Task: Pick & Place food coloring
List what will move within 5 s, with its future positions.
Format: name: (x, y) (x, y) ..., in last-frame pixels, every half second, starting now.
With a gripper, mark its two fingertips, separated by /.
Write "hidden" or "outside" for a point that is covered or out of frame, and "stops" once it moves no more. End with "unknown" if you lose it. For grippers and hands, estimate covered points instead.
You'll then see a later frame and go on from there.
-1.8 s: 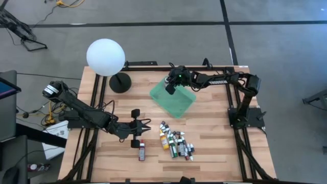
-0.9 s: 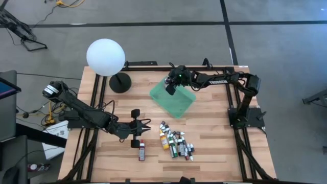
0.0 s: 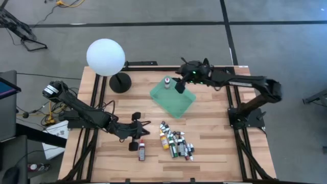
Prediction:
red food coloring bottle: (142, 151) (142, 151) (142, 151) (142, 151) (139, 152) (144, 151) (150, 150) (154, 149) stops
robot's left gripper: (150, 134)/(150, 135) (142, 148)/(142, 148) (145, 156)/(145, 156) (141, 161)/(141, 162) (135, 157)/(134, 158) (141, 143)/(141, 143) (152, 140)/(152, 141) (158, 154)/(158, 155) (155, 156)/(154, 156) (146, 155)/(146, 155) (149, 151)/(149, 153)
robot's right gripper: (172, 79)/(175, 74) (176, 97)/(177, 91) (177, 107)/(178, 100) (178, 111)/(179, 104) stops

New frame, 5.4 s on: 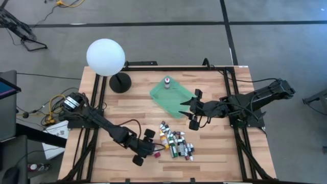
red food coloring bottle: (154, 148) (154, 148) (154, 148) (151, 146) hidden hidden hidden hidden hidden (150, 142) (154, 139)
robot's left gripper: (155, 148)/(153, 153) (158, 148)/(155, 153) (157, 147)/(153, 152) (152, 144)/(149, 148) (147, 142)/(144, 146) (147, 142)/(143, 146) (148, 140)/(144, 146) (140, 138)/(138, 146) (141, 141)/(141, 150) (143, 134)/(142, 142) (152, 129)/(150, 136)

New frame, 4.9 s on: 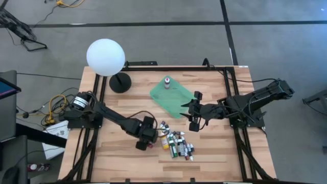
red food coloring bottle: (153, 139) (156, 140) (156, 140) hidden hidden hidden hidden (157, 139) (160, 136) stops
small dark dropper bottle: (166, 130) (167, 129) (167, 129) (167, 129) (167, 129) (167, 129) (172, 126) (175, 124) stops
robot's left gripper: (152, 129)/(150, 137) (147, 127)/(147, 134) (155, 132)/(156, 140) (156, 131)/(158, 139) (156, 134)/(158, 141) (155, 136)/(157, 144) (148, 133)/(149, 141) (146, 130)/(146, 137) (153, 128)/(152, 136) stops

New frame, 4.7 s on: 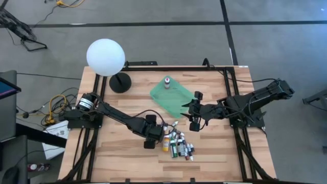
red food coloring bottle: (160, 136) (160, 136) (160, 135) (158, 126) (154, 111) (155, 103) (159, 94) (162, 87) (161, 85) stops
robot's left gripper: (155, 128)/(154, 136) (155, 130)/(154, 135) (155, 130)/(154, 135) (157, 120)/(157, 125) (153, 106)/(155, 111) (153, 98)/(156, 102) (161, 91)/(164, 95) (161, 85)/(164, 88) (159, 83)/(163, 86) stops
robot's right gripper: (181, 113)/(182, 107) (181, 113)/(182, 107) (181, 113)/(182, 107) (181, 113)/(182, 107) (181, 113)/(182, 107) (181, 113)/(182, 107) (181, 113)/(182, 107) (182, 112)/(183, 105) (177, 106)/(179, 100) (175, 102)/(177, 97) (174, 103)/(176, 97)

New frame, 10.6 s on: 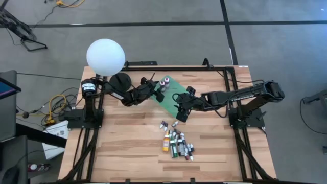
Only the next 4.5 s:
robot's left gripper: (159, 82)/(163, 85) (159, 82)/(163, 86) (162, 83)/(166, 87) (160, 80)/(164, 84) (158, 86)/(162, 91) (147, 121)/(148, 128) (142, 131)/(142, 138) stops
robot's right gripper: (174, 105)/(176, 100) (174, 106)/(176, 100) (175, 106)/(177, 100) (175, 106)/(177, 100) (175, 108)/(177, 103) (173, 118)/(175, 112) (177, 136)/(180, 132) (177, 146)/(179, 144) (180, 147)/(184, 143) (180, 148)/(185, 143)

